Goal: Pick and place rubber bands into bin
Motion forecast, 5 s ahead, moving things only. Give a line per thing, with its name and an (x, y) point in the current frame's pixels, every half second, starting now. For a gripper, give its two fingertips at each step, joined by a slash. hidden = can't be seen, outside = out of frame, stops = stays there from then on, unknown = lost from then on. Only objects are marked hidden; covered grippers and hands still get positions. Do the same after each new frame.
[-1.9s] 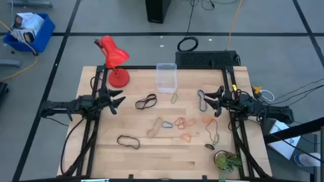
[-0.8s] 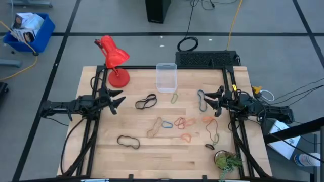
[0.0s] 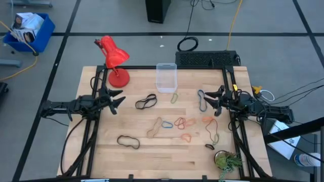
wide teal rubber band: (202, 101) (202, 101) (202, 101) (202, 101) (202, 101) (202, 101) (202, 100) (202, 99) (194, 80) (192, 57) (176, 54)
robot's right gripper: (203, 99)/(204, 94) (203, 99)/(204, 95) (204, 93)/(206, 89) (198, 85)/(201, 81) (201, 88)/(205, 86) (202, 93)/(206, 91) (203, 96)/(205, 94) (203, 95)/(203, 95) (195, 73)/(195, 73) (196, 48)/(196, 48) (178, 44)/(178, 44)

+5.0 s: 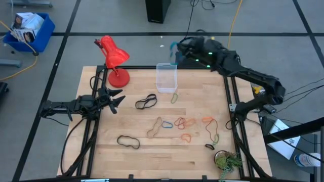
wide teal rubber band: (176, 54) (172, 63) (168, 73) (166, 79) stops
robot's right gripper: (178, 44)/(178, 44) (166, 63)/(166, 63) (166, 73)/(166, 73) (166, 74)/(166, 74) (166, 74)/(166, 74) (165, 75)/(167, 73) (170, 66)/(173, 62) (173, 80)/(173, 74) (172, 102)/(171, 97) (174, 105)/(174, 101) (173, 105)/(173, 101)

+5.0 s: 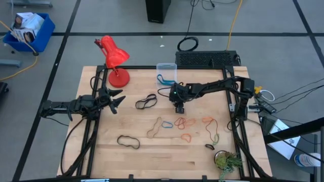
small green rubber band: hidden hidden hidden (171, 77) (172, 68) (167, 60) hidden hidden hidden hidden hidden
robot's right gripper: (173, 105)/(173, 101) (174, 104)/(174, 104) (174, 103)/(174, 103) (171, 81)/(171, 81) (176, 64)/(176, 64) (167, 55)/(167, 55) (167, 69)/(167, 69) (167, 75)/(167, 75) (168, 77)/(168, 77) (166, 75)/(167, 75) (165, 78)/(166, 76)

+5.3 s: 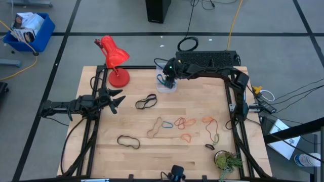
robot's left gripper: (123, 90)/(125, 96) (123, 90)/(125, 96) (122, 88)/(124, 94) (134, 85)/(137, 93) (149, 91)/(152, 99) (143, 94)/(147, 100) (141, 96)/(145, 102) (142, 97)/(144, 100) stops
robot's right gripper: (165, 77)/(167, 72) (167, 82)/(169, 75) (190, 89)/(191, 82) (195, 87)/(197, 80) (195, 89)/(197, 82) stops

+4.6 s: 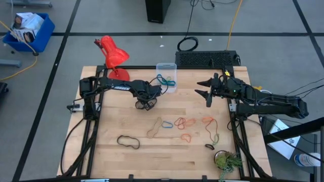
black rubber band: (146, 101) (146, 101) (146, 99) (151, 90) (153, 83) (163, 72) (167, 71) (167, 75) (167, 79) stops
robot's left gripper: (142, 98)/(143, 99) (142, 98)/(142, 98) (144, 96)/(144, 97) (150, 81)/(150, 81) (152, 72)/(152, 72) (160, 64)/(160, 64) (163, 61)/(163, 61) (165, 72)/(165, 72) (167, 75)/(167, 76) (166, 74)/(168, 77) (167, 68)/(171, 74)

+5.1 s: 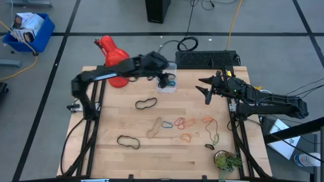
black rubber band: (146, 104) (146, 104) (146, 104) (146, 104) (146, 104) (146, 104) (146, 104) (146, 104) (148, 103) (149, 89) (153, 82)
robot's left gripper: (166, 67)/(169, 73) (142, 74)/(144, 82) (145, 84)/(146, 91) (149, 94)/(150, 99) (152, 94)/(153, 98) (148, 97)/(149, 101) (146, 98)/(148, 102) (148, 99)/(148, 100) (151, 97)/(151, 98) (148, 82)/(148, 82) (147, 69)/(147, 69)

